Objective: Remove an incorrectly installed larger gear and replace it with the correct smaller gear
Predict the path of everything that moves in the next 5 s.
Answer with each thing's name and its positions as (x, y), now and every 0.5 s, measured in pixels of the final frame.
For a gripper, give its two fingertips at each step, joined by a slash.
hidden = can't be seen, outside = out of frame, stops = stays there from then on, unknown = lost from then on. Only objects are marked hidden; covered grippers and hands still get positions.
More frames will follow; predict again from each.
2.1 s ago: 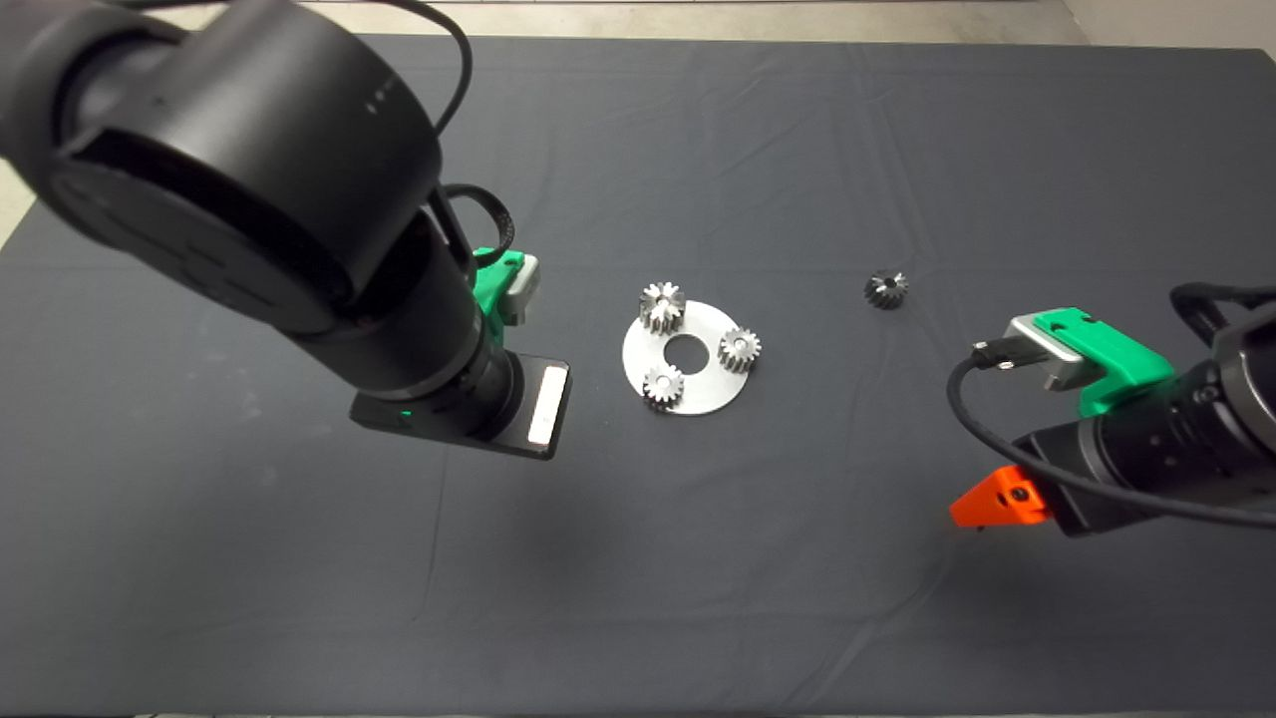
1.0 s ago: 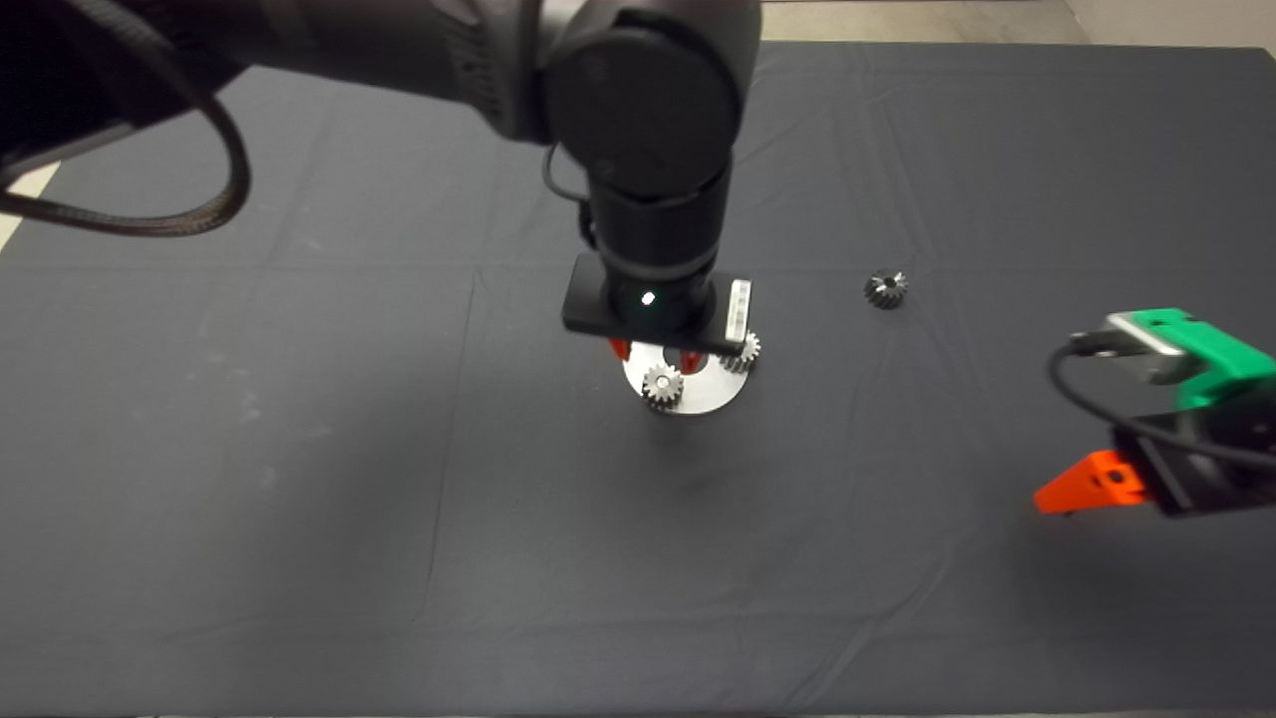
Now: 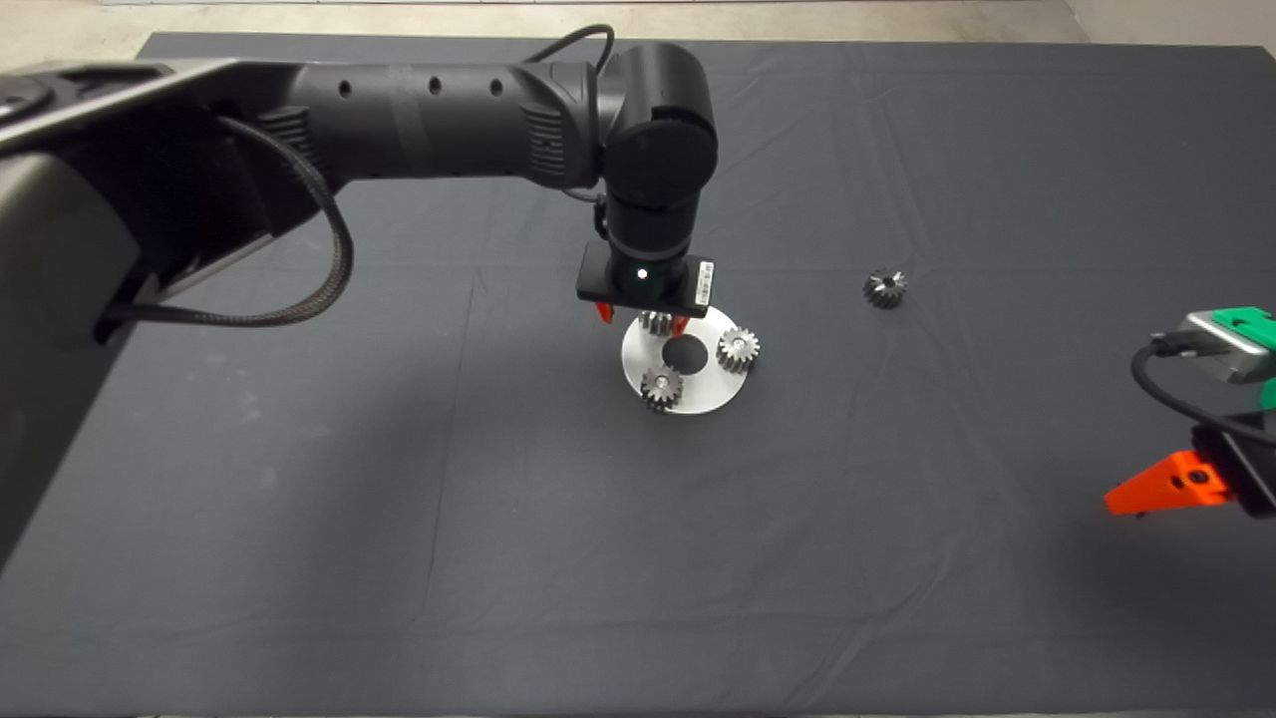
robot's left gripper: (622, 324)/(675, 330) (603, 312)/(662, 320) (608, 300)/(673, 310) (635, 300)/(704, 303) (633, 323)/(699, 326) (629, 307)/(695, 310) (641, 325)/(706, 324) (643, 320)/(707, 318) (641, 306)/(703, 305) (643, 324)/(701, 323) (646, 319)/(696, 318)
robot's right gripper: (1125, 508)/(1234, 495) (1124, 506)/(1232, 493) (1122, 506)/(1230, 492) (1119, 506)/(1226, 492) (1112, 505)/(1218, 489) (1102, 503)/(1209, 488) (1102, 504)/(1208, 488) (1095, 504)/(1200, 487) (1084, 507)/(1189, 488) stops

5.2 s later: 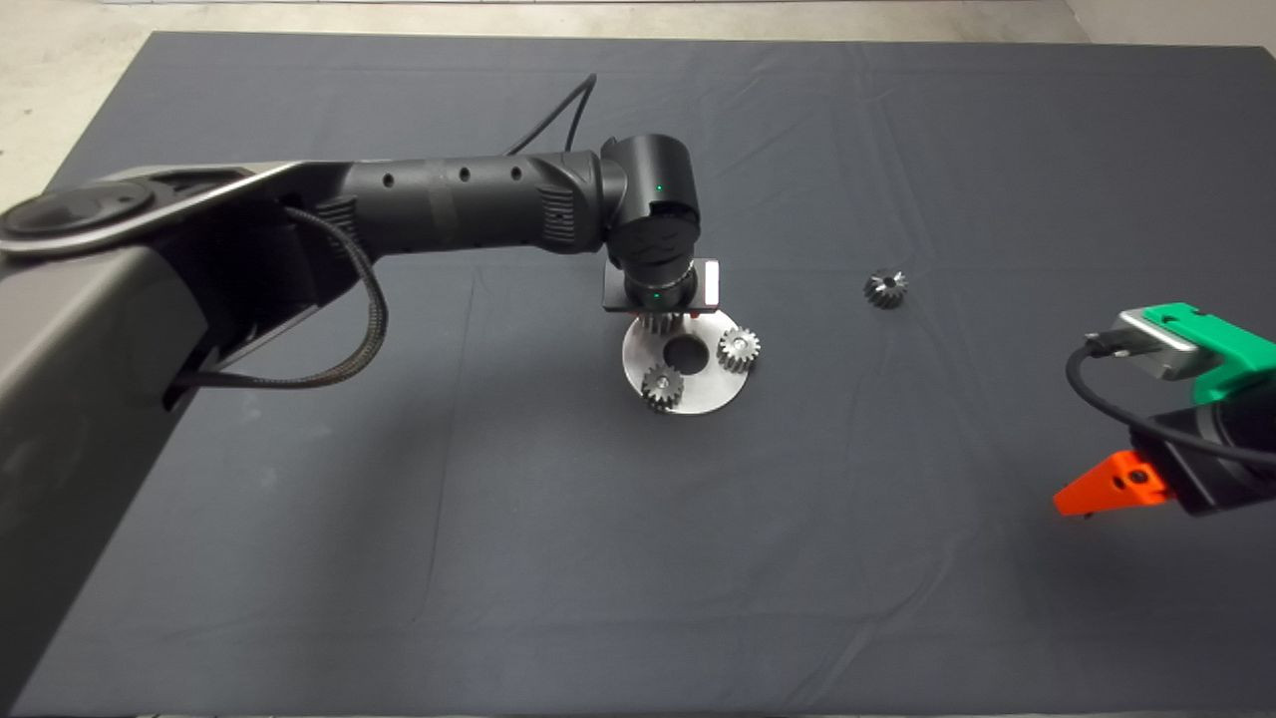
large silver gear: (662, 309) (662, 309) (662, 309) (662, 309) (662, 309) (661, 309) (649, 294) (657, 273) (542, 259) (421, 344) (406, 390)
robot's left gripper: (648, 314)/(693, 312) (650, 314)/(688, 313) (651, 314)/(686, 313) (653, 312)/(683, 311) (653, 313)/(680, 312) (655, 313)/(678, 312) (641, 317)/(665, 318) (646, 264)/(675, 267) (542, 262)/(571, 262) (376, 371)/(405, 369) (393, 391)/(424, 389)
robot's right gripper: (1077, 509)/(1181, 489) (1070, 509)/(1174, 488) (1065, 510)/(1168, 488) (1055, 511)/(1158, 488) (1043, 509)/(1144, 484) (1039, 508)/(1140, 481) (1036, 505)/(1137, 479) (1017, 485)/(1117, 461) (1001, 473)/(1101, 450) (950, 493)/(1045, 468) (926, 533)/(1022, 514)

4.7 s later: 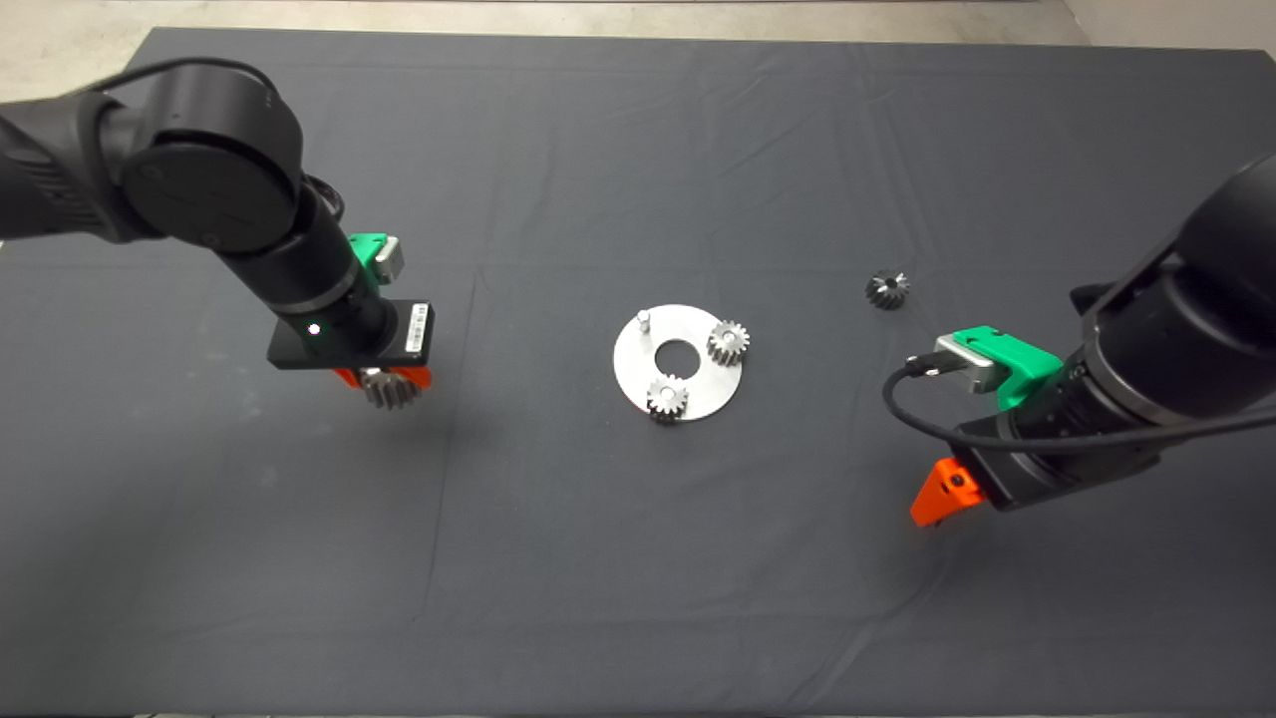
large silver gear: (389, 385) (415, 392) (459, 372) (465, 365) (468, 381) stops
robot's left gripper: (379, 384)/(409, 382) (411, 392)/(441, 389) (459, 371)/(491, 366) (452, 366)/(489, 359) (447, 363)/(492, 354) (454, 409)/(506, 404) (366, 508)/(425, 507) (323, 556)/(388, 550) (350, 541)/(413, 536) (382, 522)/(443, 517) (411, 512)/(471, 508)
robot's right gripper: (935, 518)/(1029, 493) (920, 541)/(1016, 524) (919, 557)/(1016, 538) (917, 557)/(1013, 538) (918, 557)/(1014, 538) (921, 508)/(1018, 491) (931, 332)/(1023, 322) (942, 341)/(1024, 333) (932, 349)/(1009, 337) (899, 329)/(973, 315) (867, 339)/(938, 321)

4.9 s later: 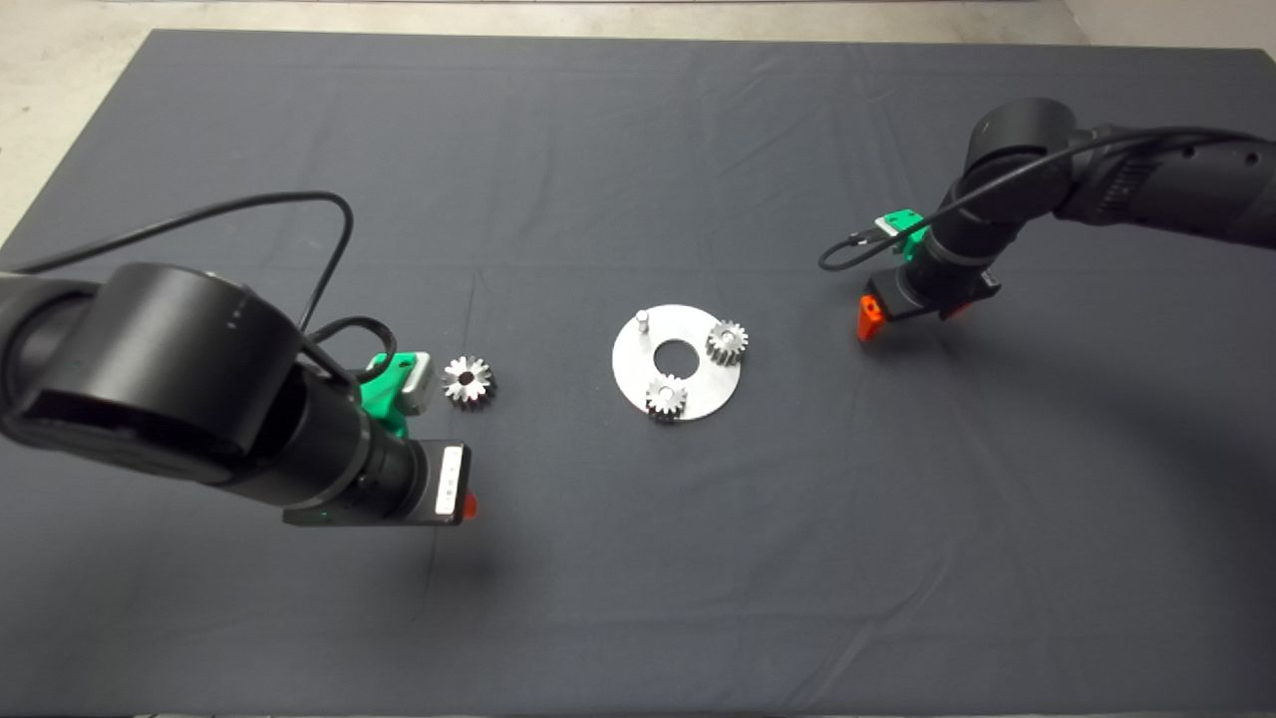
robot's left gripper: (405, 513)/(465, 509) (426, 510)/(485, 508) (426, 509)/(486, 506) (426, 509)/(485, 506) (425, 508)/(484, 505) (426, 508)/(485, 505) (434, 508)/(493, 506) (459, 509)/(518, 510) (469, 506)/(528, 508) stops
robot's right gripper: (872, 336)/(943, 320) (863, 340)/(933, 322) (865, 323)/(936, 303) (874, 301)/(946, 280) (894, 300)/(968, 280) (888, 296)/(961, 276) (854, 295)/(923, 280) (871, 263)/(945, 257) (866, 244)/(943, 240) (866, 256)/(942, 253) (863, 284)/(938, 283)

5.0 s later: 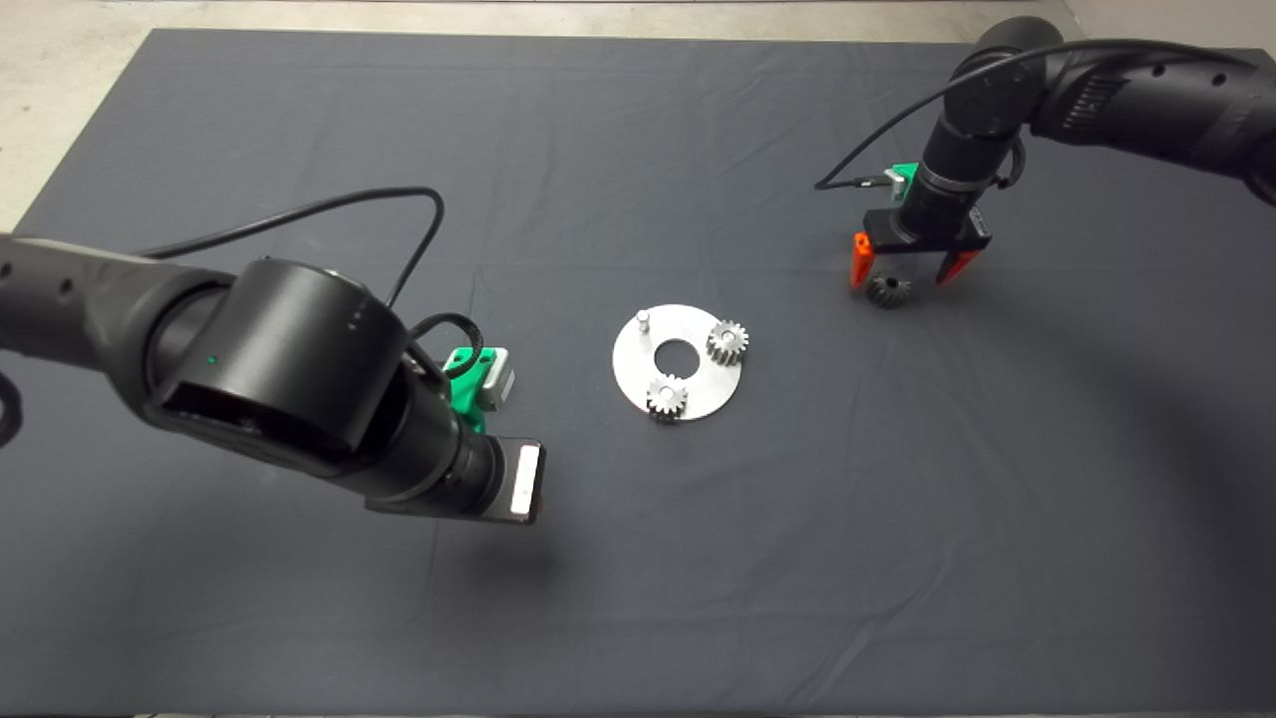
robot's left gripper: (474, 504)/(532, 505) (474, 504)/(533, 505) (474, 502)/(532, 502) (480, 502)/(538, 504) (486, 492)/(544, 492) (507, 487)/(564, 488) (515, 487)/(572, 488) (522, 485)/(579, 487) (528, 479)/(585, 481) (537, 475)/(593, 476) (542, 473)/(598, 474)

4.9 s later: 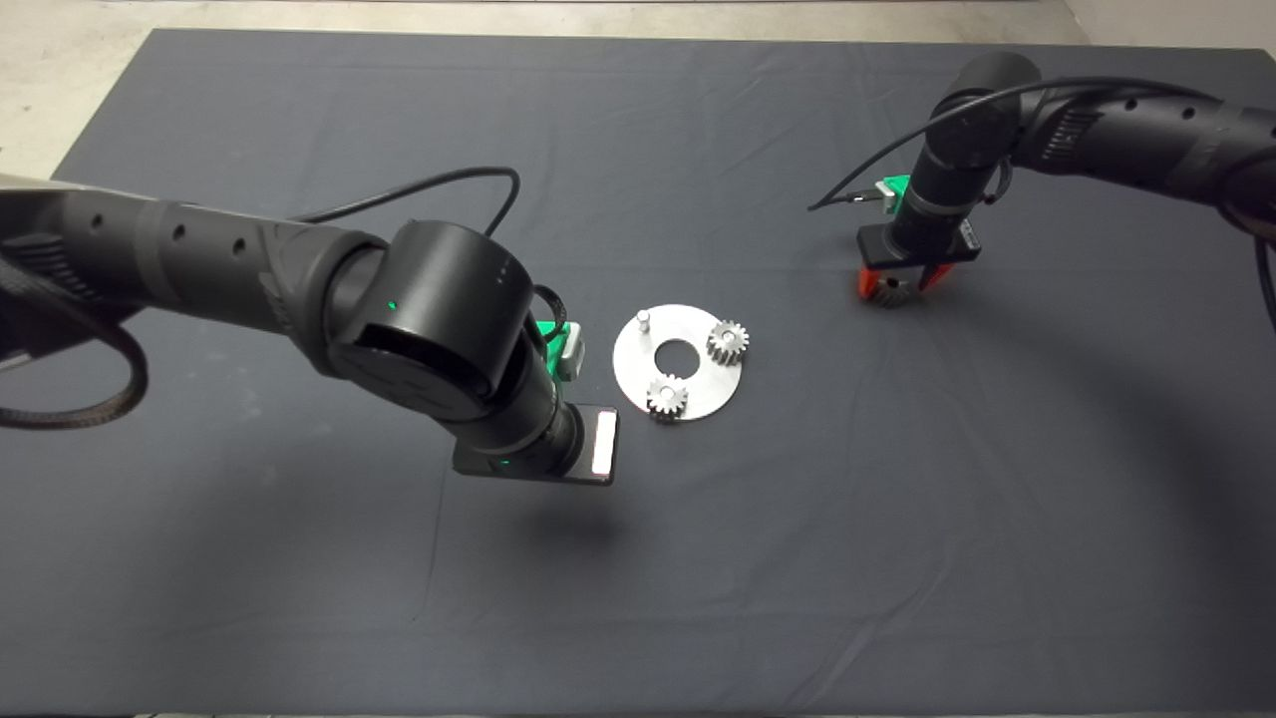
small dark metal gear: (889, 289) (891, 289) (891, 287) (918, 285) (945, 283) (964, 282) (915, 265) (781, 226) (699, 259) (690, 302) (683, 285)
robot's left gripper: (542, 473)/(598, 474) (541, 471)/(597, 472) (542, 469)/(598, 470) (542, 467)/(597, 468) (528, 461)/(583, 461) (500, 497)/(557, 501) (472, 515)/(530, 518) (450, 517)/(509, 518) (454, 510)/(512, 510) (452, 507)/(510, 507) (454, 496)/(511, 495)
robot's right gripper: (875, 290)/(925, 285) (876, 288)/(921, 285) (876, 288)/(911, 285) (874, 290)/(908, 286) (895, 212)/(930, 208) (947, 282)/(988, 275) (889, 244)/(930, 242) (737, 221)/(772, 216) (690, 249)/(724, 243) (678, 300)/(710, 295) (665, 285)/(697, 280)

